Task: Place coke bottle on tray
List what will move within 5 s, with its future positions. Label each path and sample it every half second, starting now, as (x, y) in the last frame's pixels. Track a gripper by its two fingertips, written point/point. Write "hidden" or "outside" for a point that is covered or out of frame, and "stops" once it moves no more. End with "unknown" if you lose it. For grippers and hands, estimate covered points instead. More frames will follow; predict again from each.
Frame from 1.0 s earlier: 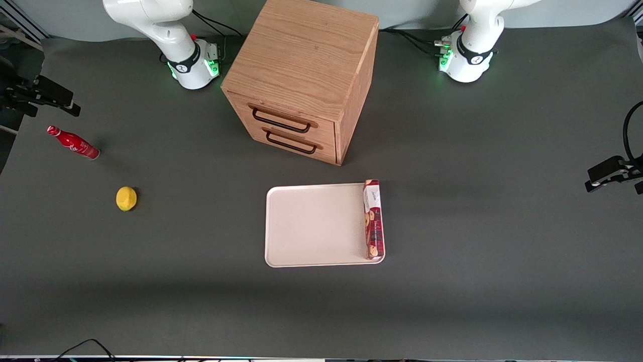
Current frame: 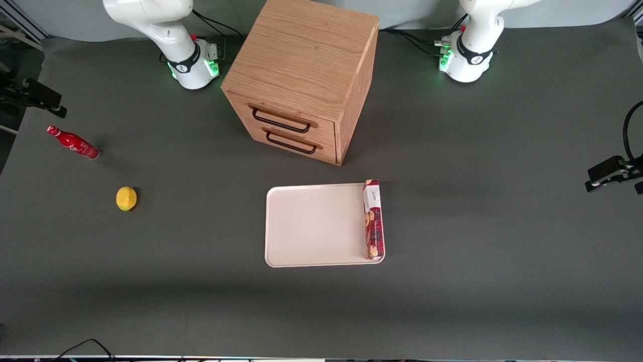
red coke bottle: (75, 144) (75, 144) (75, 144) (75, 144) (75, 144) (75, 146) (55, 142) (83, 145) (174, 157) (245, 198) (274, 217)
gripper: (21, 114)/(63, 114) outside/(15, 117) (19, 132)/(49, 126) (39, 134)/(66, 128) (44, 133)/(61, 129) (50, 132)/(59, 130) (24, 130)/(34, 127) (13, 121)/(27, 117) (142, 136)/(154, 134) (227, 183)/(238, 185) (260, 203)/(270, 205)

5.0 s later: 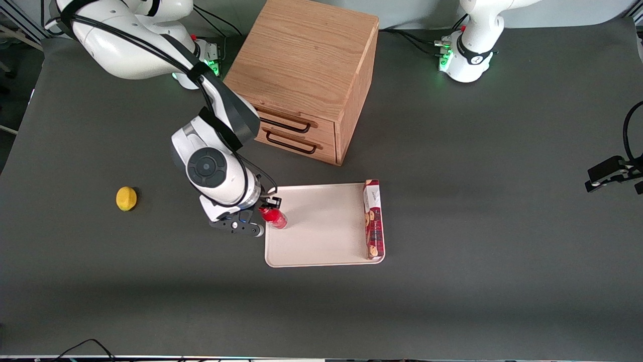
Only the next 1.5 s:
gripper: (260, 204)/(270, 206) (249, 205)/(274, 211) (143, 157)/(181, 166) (33, 117)/(73, 122)

